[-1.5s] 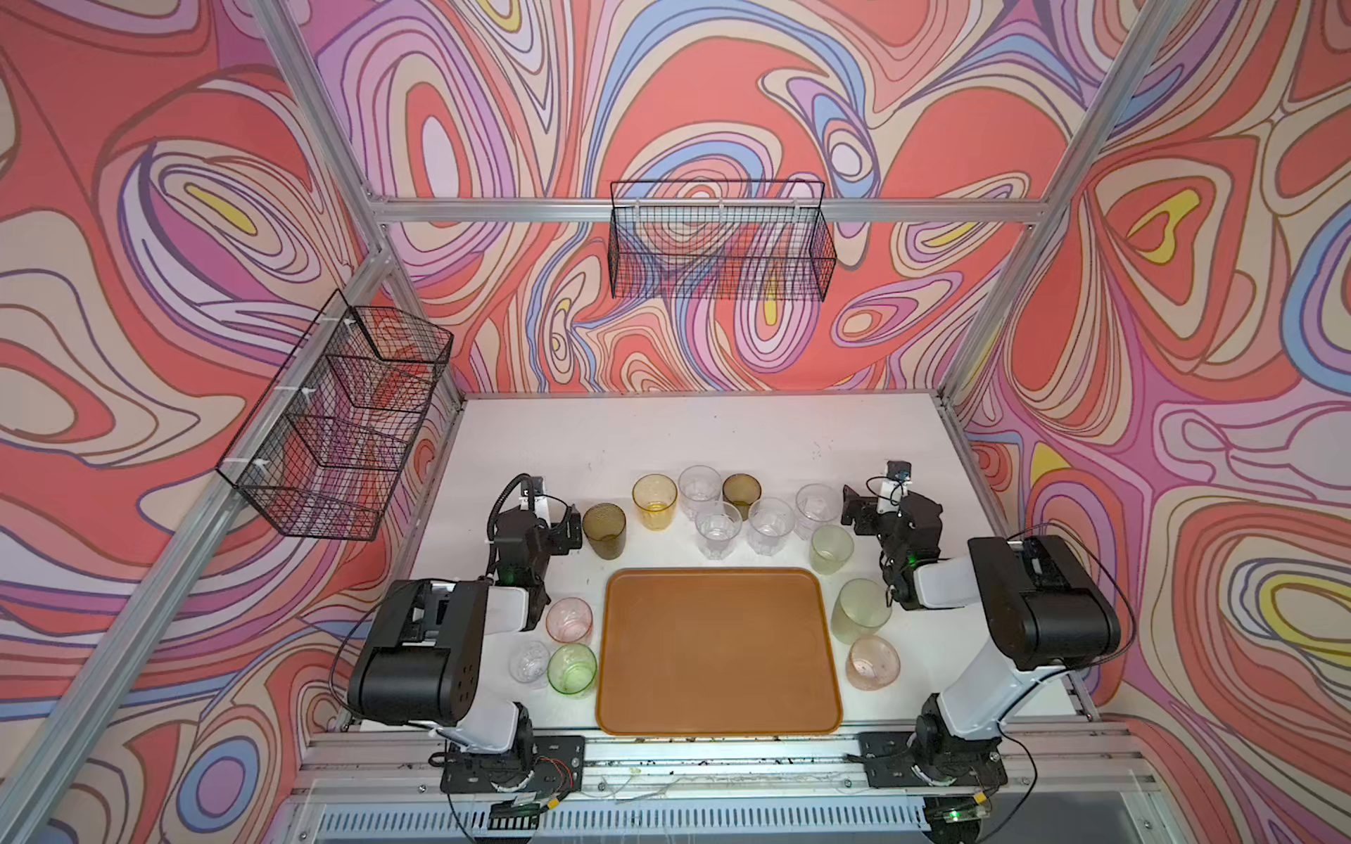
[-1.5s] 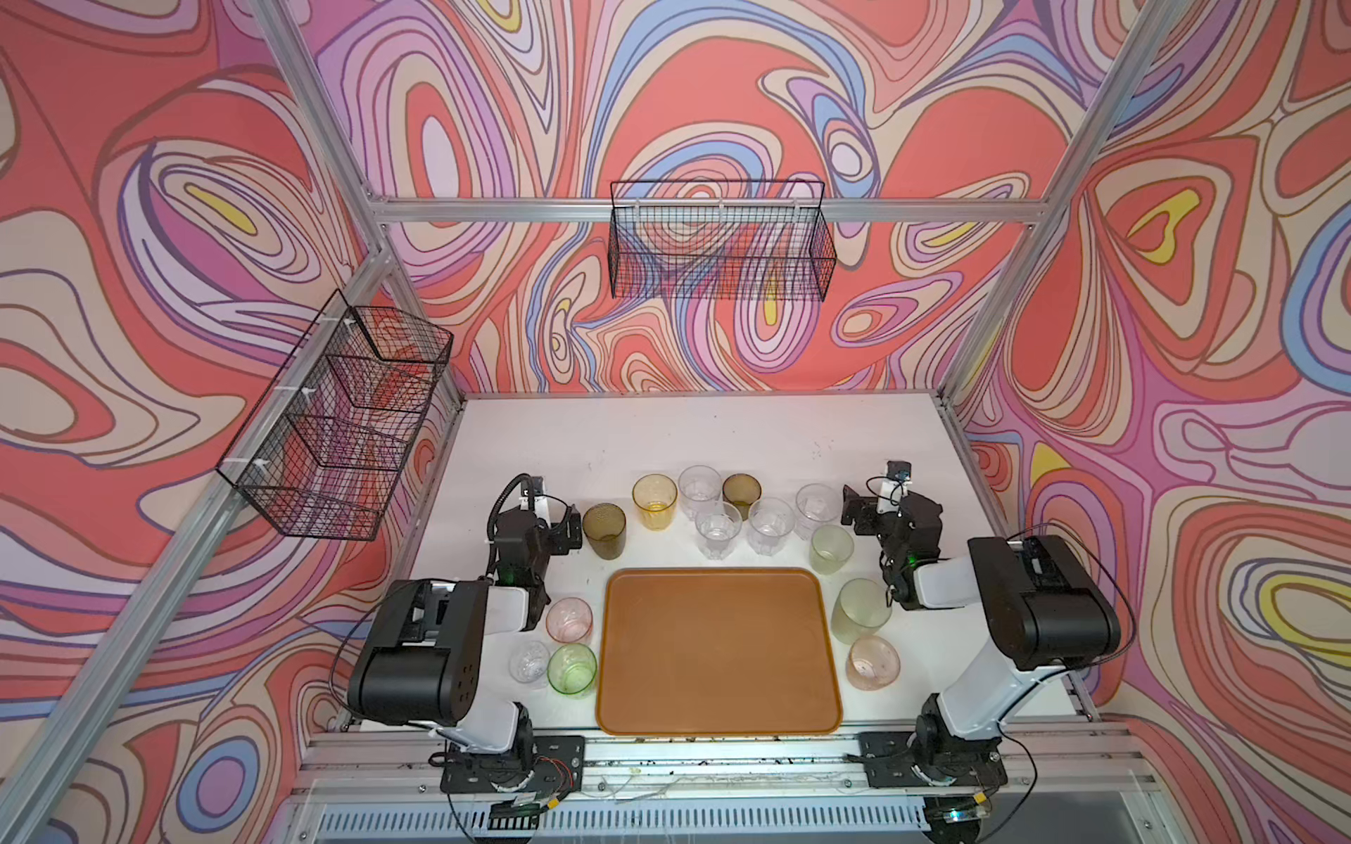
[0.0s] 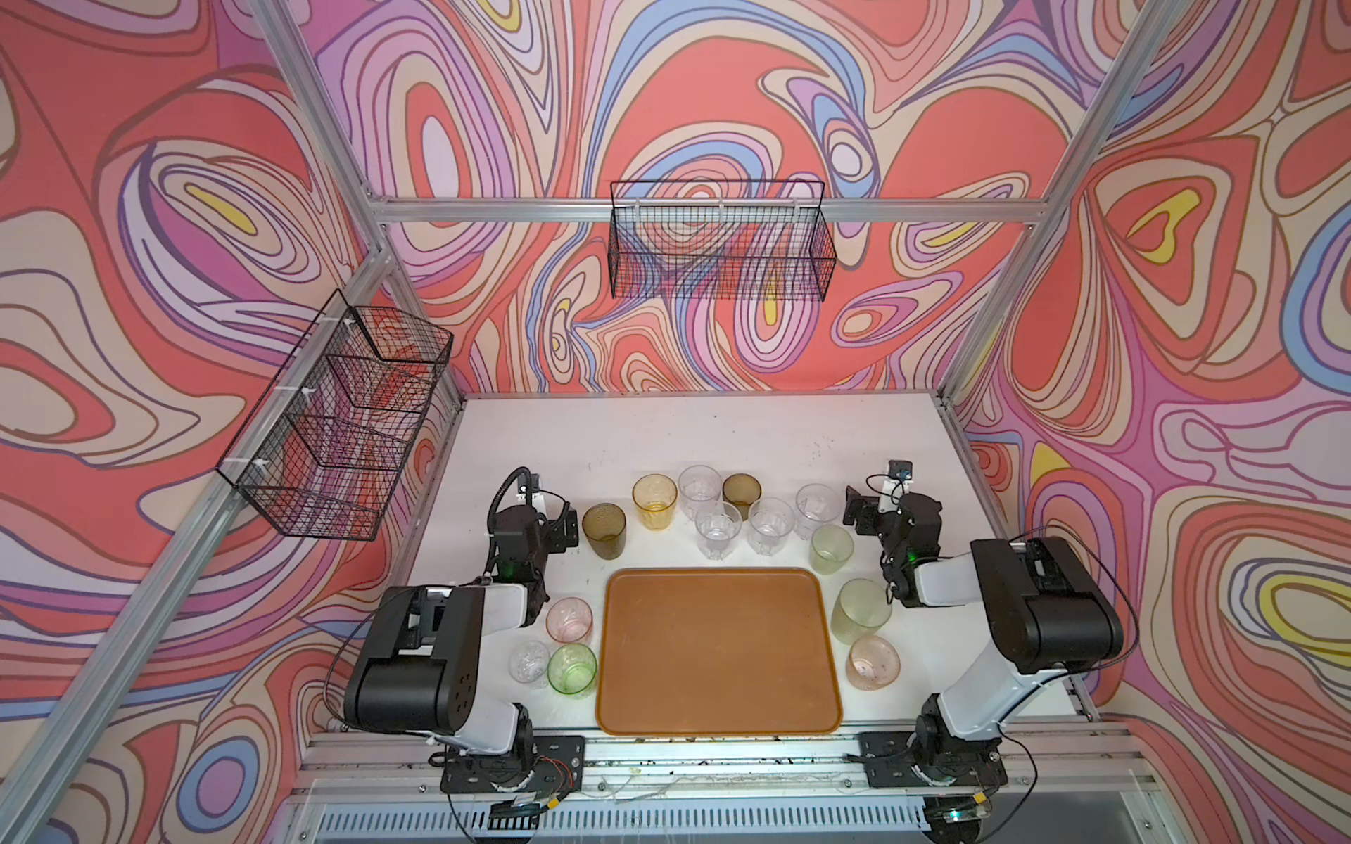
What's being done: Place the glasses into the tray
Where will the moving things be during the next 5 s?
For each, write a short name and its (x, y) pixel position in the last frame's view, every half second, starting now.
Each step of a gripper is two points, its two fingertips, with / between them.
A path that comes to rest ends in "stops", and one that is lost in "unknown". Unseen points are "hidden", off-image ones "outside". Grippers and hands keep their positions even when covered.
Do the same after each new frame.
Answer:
robot's left gripper: (518, 508)/(569, 507) (495, 458)/(550, 452) (511, 466)/(567, 457) (530, 507)/(586, 497) (539, 502)/(593, 490) (546, 504)/(599, 491) (550, 506)/(602, 493) (551, 507)/(603, 495) (551, 509)/(603, 497) (555, 510)/(607, 498) (565, 511)/(616, 500)
robot's right gripper: (847, 489)/(893, 491) (869, 445)/(919, 454) (867, 466)/(915, 481) (827, 510)/(864, 516) (820, 519)/(842, 522) (831, 533)/(848, 536) (851, 542)/(868, 546) (847, 547)/(858, 550) stops

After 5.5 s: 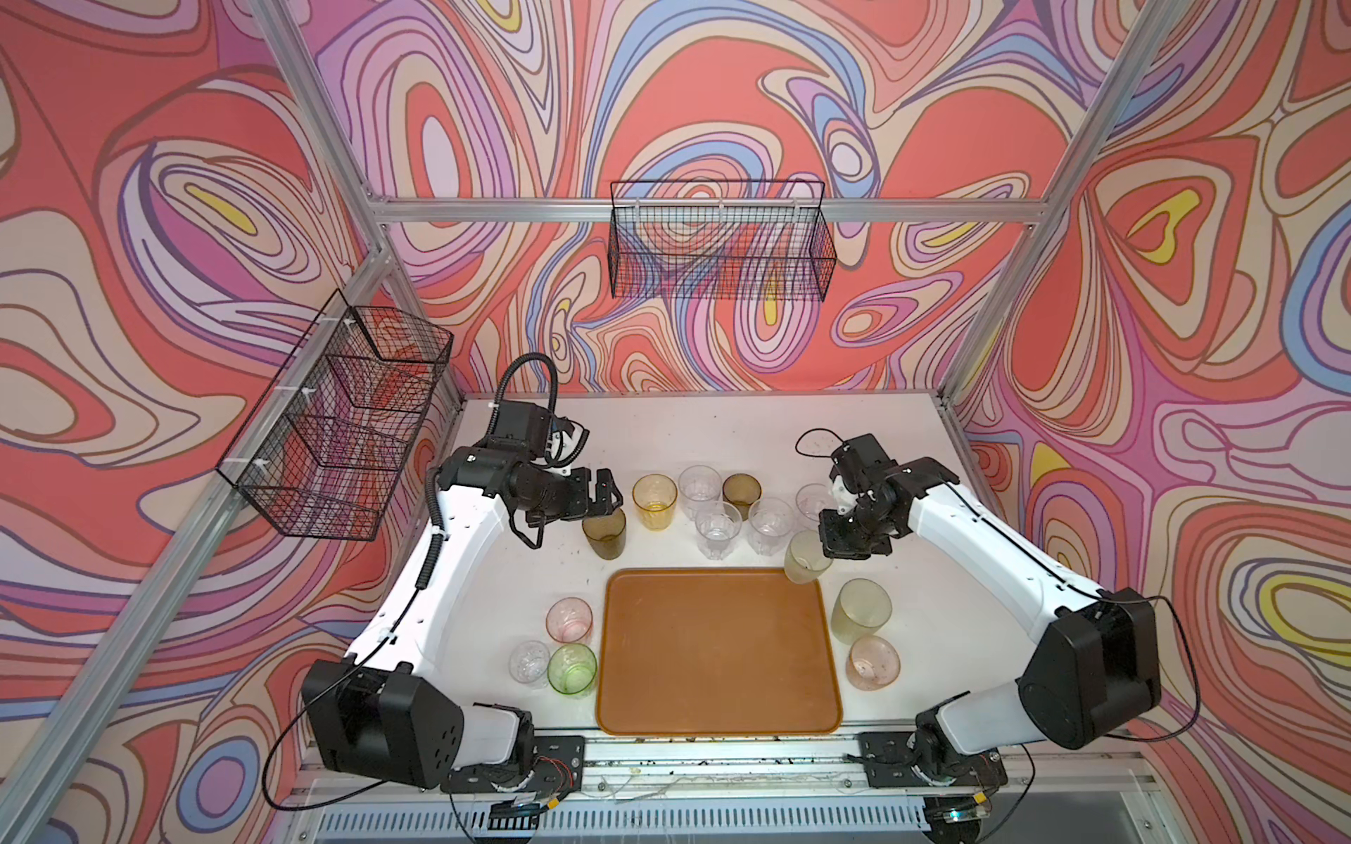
robot's left gripper: (572, 510)/(622, 501) (575, 509)/(624, 501) (577, 509)/(627, 501) (577, 509)/(627, 501) (577, 510)/(627, 502) (580, 509)/(630, 501) (585, 508)/(634, 501) (592, 502)/(641, 495) (598, 497)/(647, 491) stops
robot's right gripper: (829, 553)/(829, 553) (823, 561)/(823, 561) (824, 565)/(824, 565) (824, 566)/(825, 566) (821, 566)/(830, 566) (823, 552)/(842, 553) (834, 571)/(857, 572) (838, 600)/(857, 601) (835, 607)/(848, 608) stops

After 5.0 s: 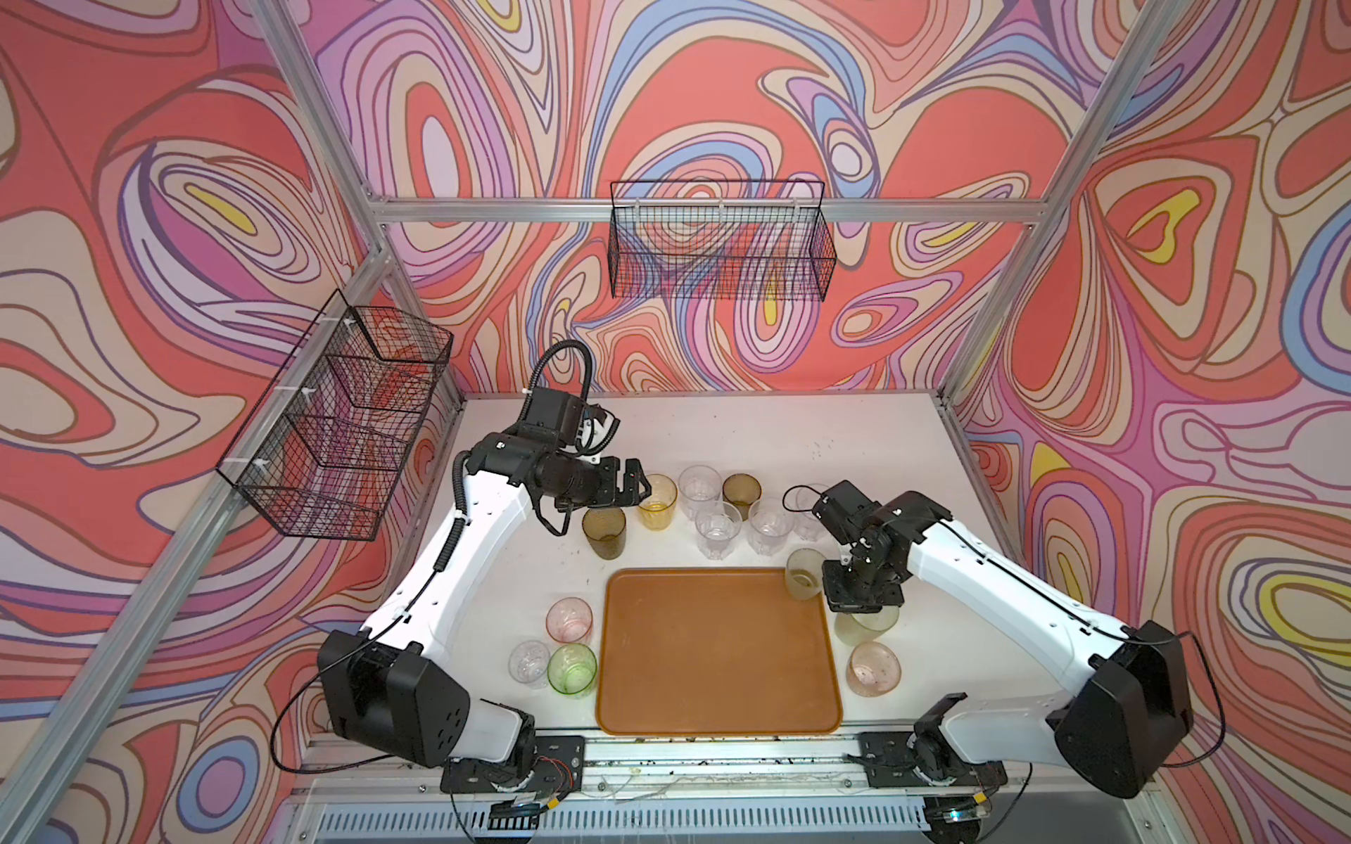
tall pale green glass: (865, 612) (858, 606) (840, 610) (825, 610) (815, 612) stops
robot's right gripper: (845, 609)/(845, 609) (840, 600)/(840, 600) (820, 607)/(820, 607) (805, 608)/(805, 608) (795, 608)/(795, 608) (796, 613)/(796, 613) (797, 616)/(797, 616) (791, 618)/(806, 616) (803, 616)/(826, 613) (843, 641)/(870, 640) (854, 671)/(879, 673)

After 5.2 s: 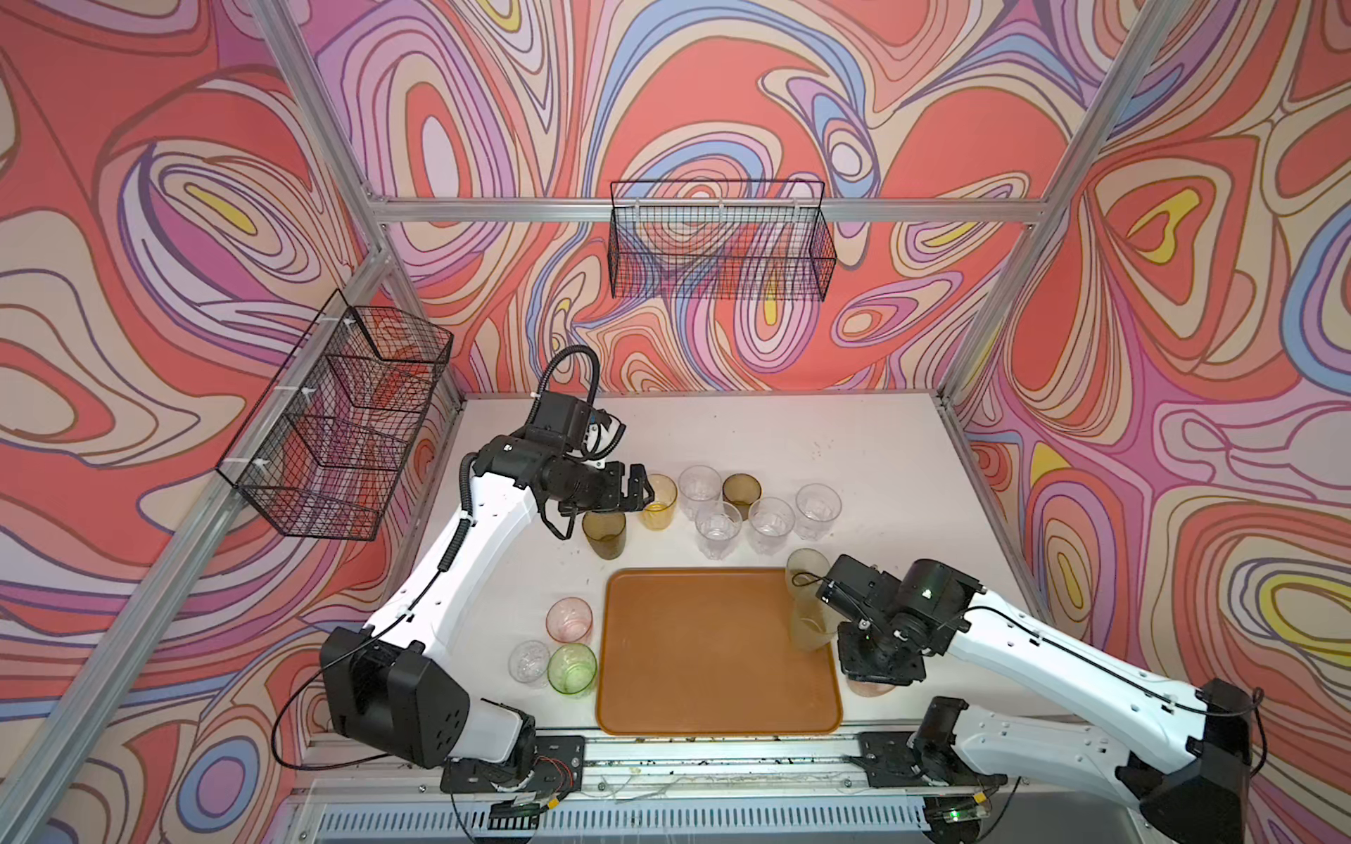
peach pink glass: (872, 669) (872, 669) (872, 669) (877, 670) (871, 663) (854, 667) (836, 677) (830, 679) stops
robot's right gripper: (851, 672)/(872, 674) (846, 672)/(861, 673) (849, 674)/(857, 675) (856, 672)/(856, 672) (850, 655)/(850, 655) (836, 668)/(836, 668) (814, 676)/(814, 676) (809, 679)/(809, 679) (806, 681)/(806, 681) (798, 676)/(812, 675) (776, 633)/(798, 630)

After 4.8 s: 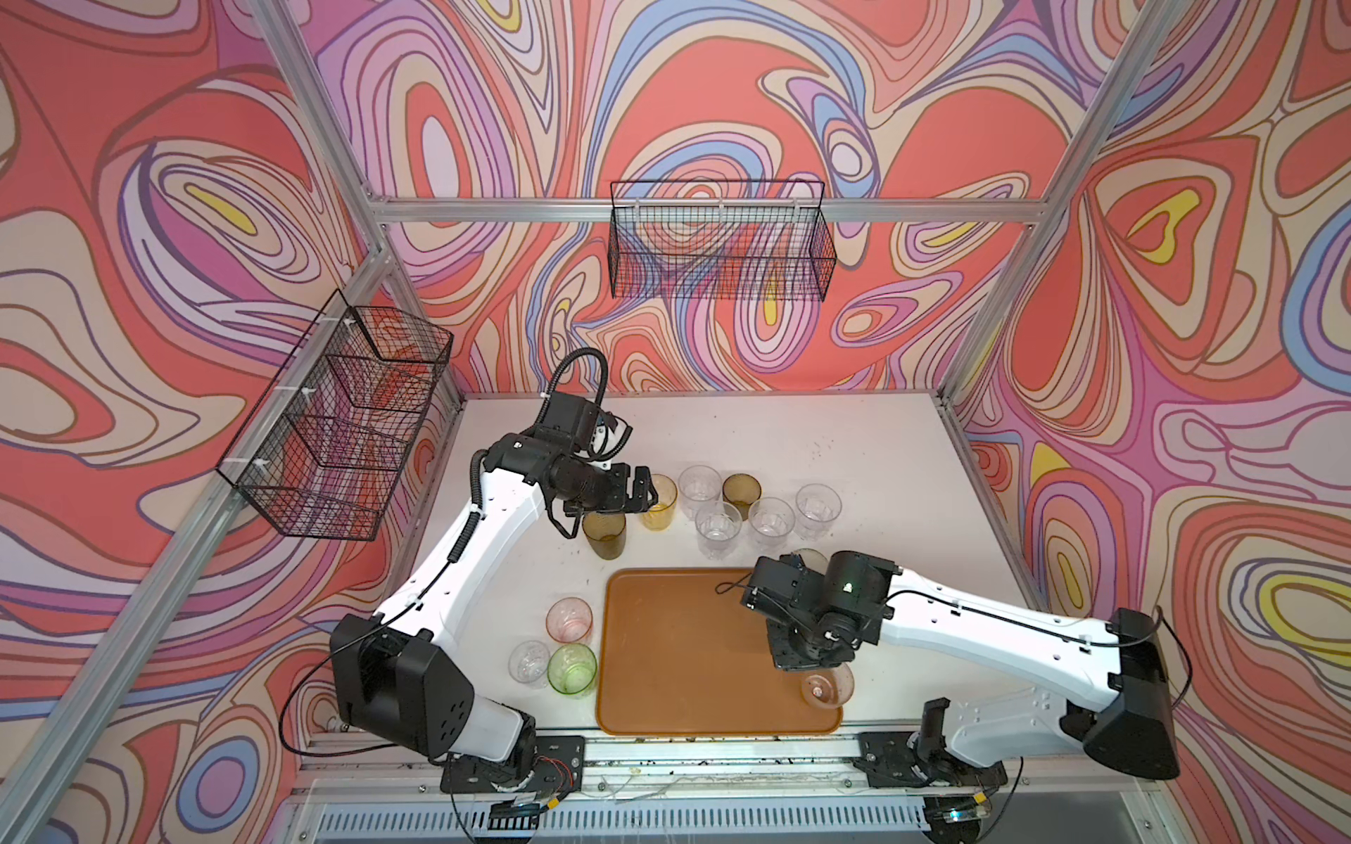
robot's right gripper: (785, 656)/(802, 655) (789, 586)/(812, 585) (805, 535)/(827, 534) (823, 515)/(844, 516) (831, 505)/(851, 507) (832, 505)/(847, 508) (831, 509)/(838, 510) (838, 508)/(839, 508) (850, 503)/(850, 503) (868, 499)/(868, 499) (864, 502)/(864, 502)

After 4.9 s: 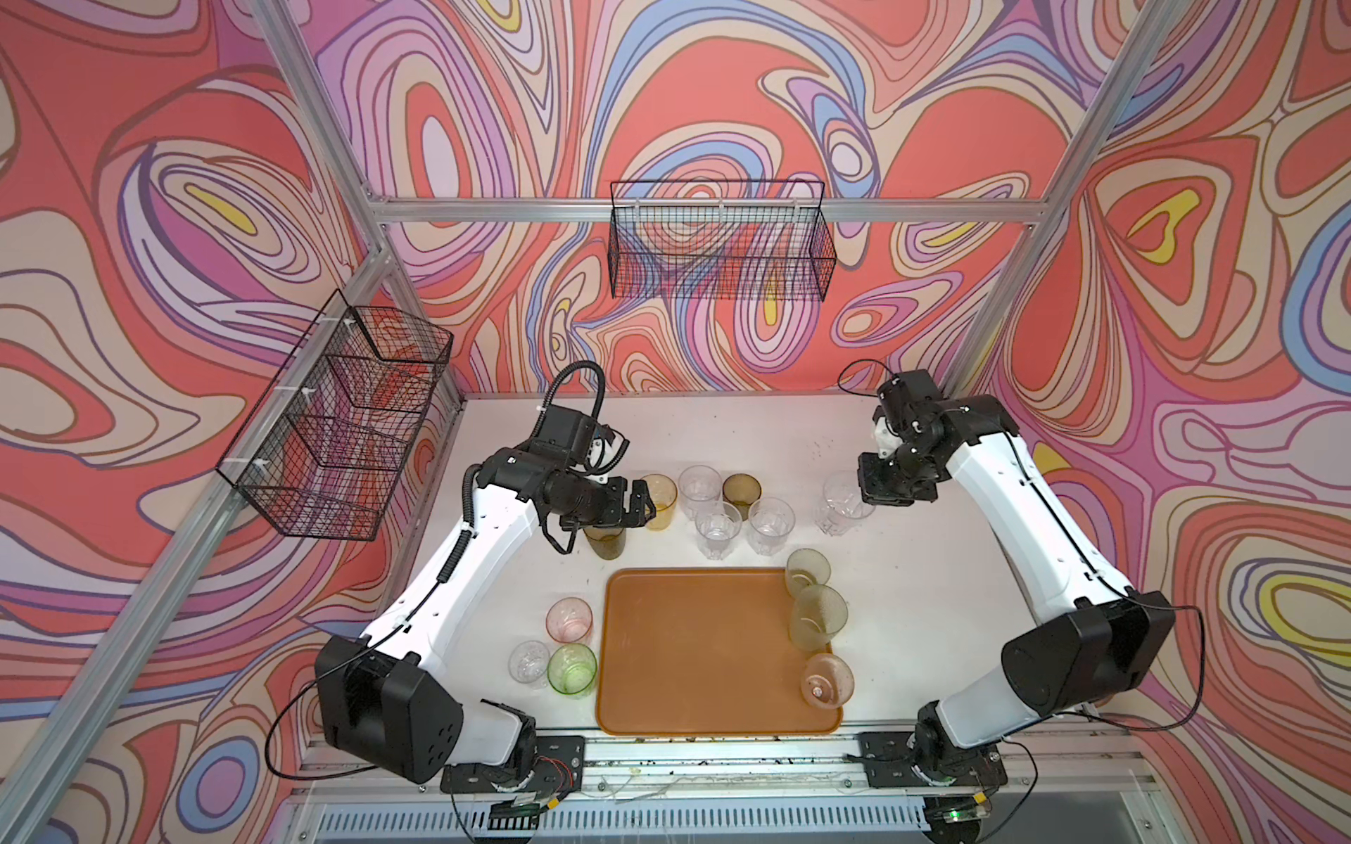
clear glass: (844, 502) (809, 515) (776, 535) (762, 555) (758, 563) (756, 570) (755, 570) (754, 570) (756, 574) stops
robot's right gripper: (869, 500)/(870, 500) (836, 509)/(836, 509) (798, 524)/(798, 524) (786, 541)/(786, 541) (781, 549)/(781, 549) (777, 555)/(777, 555) stops

